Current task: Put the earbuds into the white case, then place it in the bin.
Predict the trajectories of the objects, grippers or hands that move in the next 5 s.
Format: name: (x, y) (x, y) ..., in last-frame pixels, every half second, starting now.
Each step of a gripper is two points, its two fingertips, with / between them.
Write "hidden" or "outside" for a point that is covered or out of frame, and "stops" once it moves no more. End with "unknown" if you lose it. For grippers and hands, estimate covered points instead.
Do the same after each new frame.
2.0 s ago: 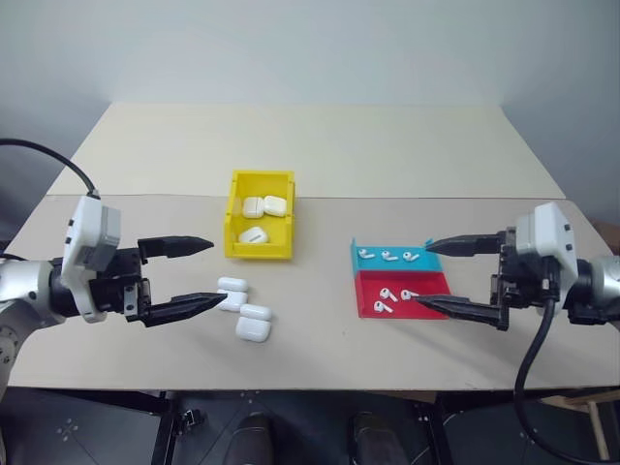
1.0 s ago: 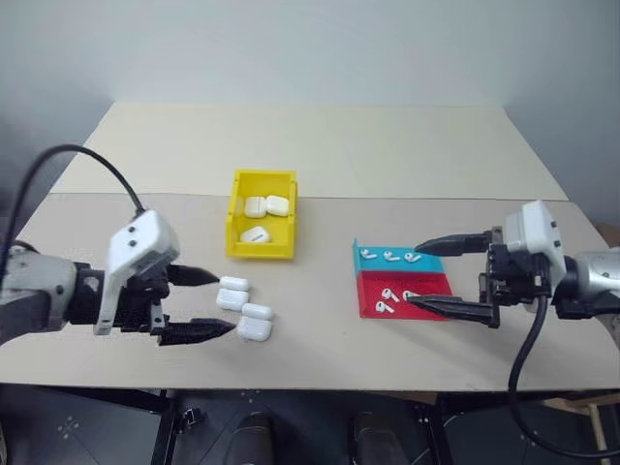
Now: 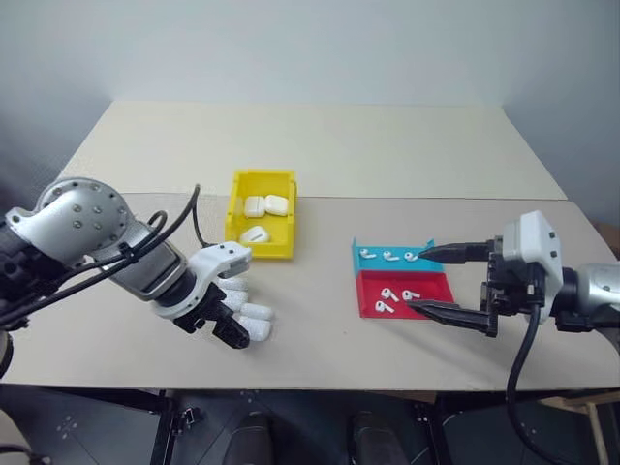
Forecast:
white earbud case: (232, 294) (232, 294) (241, 294) (238, 294) (238, 294) hidden (238, 294) (238, 294) hidden (212, 277) (212, 275)
left gripper: (231, 317)/(247, 345) (242, 317)/(255, 344) (255, 315)/(266, 341) (215, 295)/(231, 329) (272, 280)/(240, 303) (294, 281)/(270, 319) (277, 286)/(270, 302) (268, 298)/(273, 315) (258, 297)/(265, 318) (223, 294)/(232, 315) (196, 275)/(206, 299)
right gripper: (417, 255)/(406, 303) (418, 261)/(406, 310) (420, 262)/(409, 311) (418, 262)/(406, 310) (412, 258)/(399, 304) (411, 254)/(398, 301) (406, 252)/(391, 297) (402, 255)/(387, 300) stops

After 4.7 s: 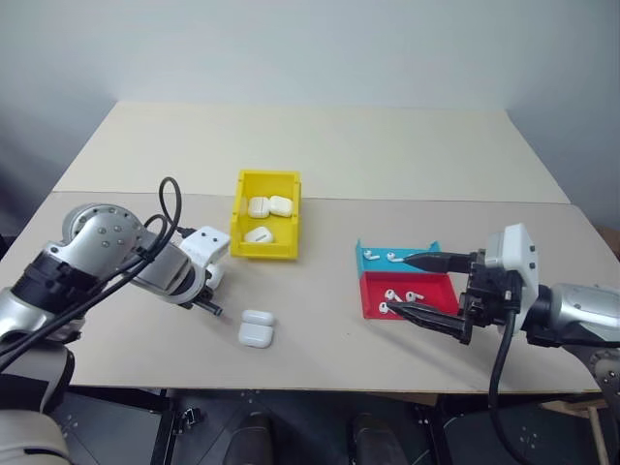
white earbud case: (211, 275) (213, 275) (214, 275) (214, 275) (214, 275) (215, 273) (202, 264) (220, 237) (267, 246) (305, 265) (318, 276)
left gripper: (210, 293)/(220, 313) (187, 264)/(198, 290) (188, 245)/(186, 279) (216, 248)/(193, 285) (225, 256)/(202, 289) (223, 260)/(205, 289) (210, 253)/(197, 283) (225, 230)/(229, 268) (272, 235)/(280, 281) (311, 248)/(318, 300) (324, 256)/(329, 312)
right gripper: (402, 260)/(385, 303) (400, 258)/(385, 304) (397, 256)/(383, 304) (395, 258)/(382, 307) (397, 264)/(383, 314) (398, 264)/(382, 313) (396, 263)/(380, 309) (414, 248)/(397, 289) (427, 255)/(416, 288) (426, 269)/(420, 293) (416, 280)/(411, 297)

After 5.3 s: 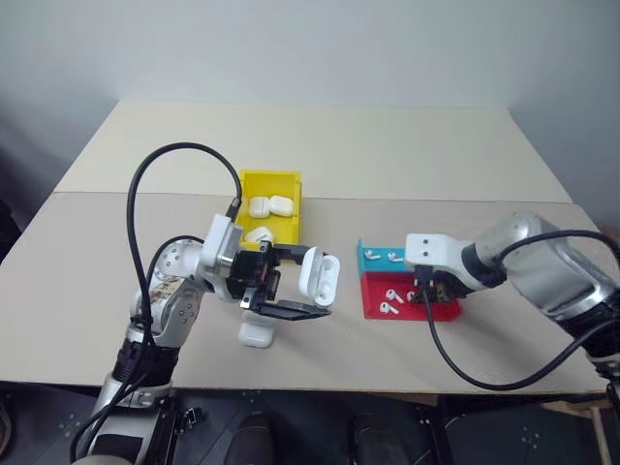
white earbud case: (320, 277) (318, 277) (317, 277) (323, 265) (350, 247) (356, 244) (355, 245) (355, 247) (345, 246) (333, 248) (329, 252)
white earbud: (415, 296) (415, 296) (415, 296) (418, 230) (387, 210) (362, 214) (362, 223) (363, 234) (354, 234) (343, 236) (338, 240)
left gripper: (325, 257)/(331, 312) (324, 257)/(330, 312) (324, 259)/(328, 312) (328, 248)/(335, 301) (355, 235)/(362, 284) (360, 232)/(369, 282) (360, 233)/(369, 283) (359, 234)/(368, 284) (350, 233)/(359, 283) (339, 233)/(348, 284) (335, 237)/(345, 288)
right gripper: (417, 284)/(414, 300) (418, 288)/(436, 302) (417, 294)/(420, 300) (414, 229)/(411, 234) (382, 206)/(377, 217) (359, 208)/(353, 221) (364, 204)/(350, 231) (372, 198)/(348, 244) (389, 209)/(380, 240) (402, 229)/(407, 244) (404, 245)/(410, 256)

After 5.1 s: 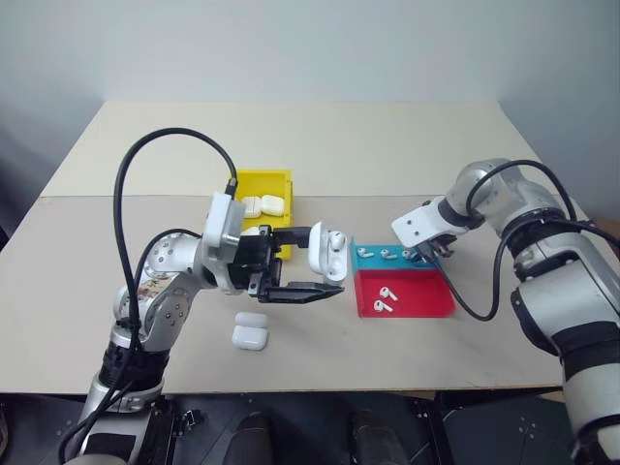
white earbud case: (328, 253) (324, 252) (325, 248) (332, 233) (340, 223) (340, 224) stops
white earbud: (337, 241) (332, 240) (333, 236) (342, 222) (350, 212) hidden (351, 214) stops
white earbud: (411, 256) (410, 256) (410, 242) (406, 212) (377, 203) (343, 211) (367, 214) (362, 220) (356, 220) (351, 228) (353, 232)
left gripper: (334, 237)/(344, 289) (331, 237)/(341, 287) (331, 233)/(341, 284) (337, 220)/(347, 270) (345, 211)/(355, 260) (346, 212)/(356, 260) stops
right gripper: (405, 248)/(411, 259) (404, 252)/(408, 259) (406, 238)/(407, 247) (404, 206)/(400, 217) (378, 195)/(371, 206) (344, 204)/(336, 217) (369, 205)/(362, 218) (363, 212)/(356, 225) (358, 213)/(350, 226) (351, 220)/(343, 240) (359, 219)/(347, 259)

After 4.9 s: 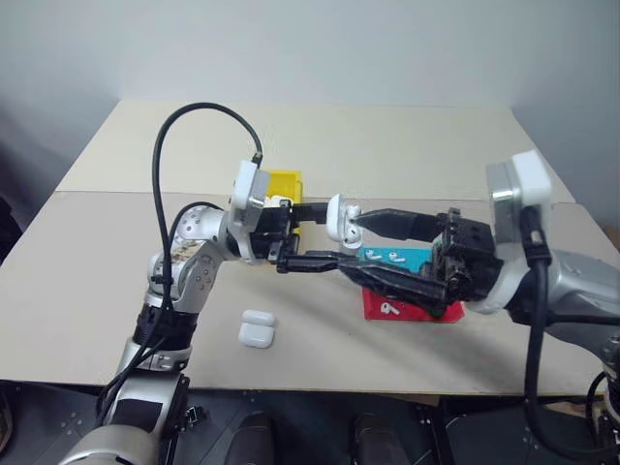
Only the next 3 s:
white earbud case: (345, 224) (347, 222) (349, 221) (352, 220) (355, 220) (284, 181) (276, 212)
left gripper: (351, 213)/(358, 259) (352, 211)/(359, 259) (353, 210)/(360, 255) (355, 207)/(361, 251) (356, 205)/(362, 248) (277, 183)/(298, 194) (253, 189)/(279, 192)
right gripper: (351, 220)/(338, 264) (393, 215)/(383, 238) (393, 196)/(388, 206) (391, 187)/(388, 194) (389, 177)/(388, 181) (394, 219)/(393, 223) (391, 224)/(390, 227)

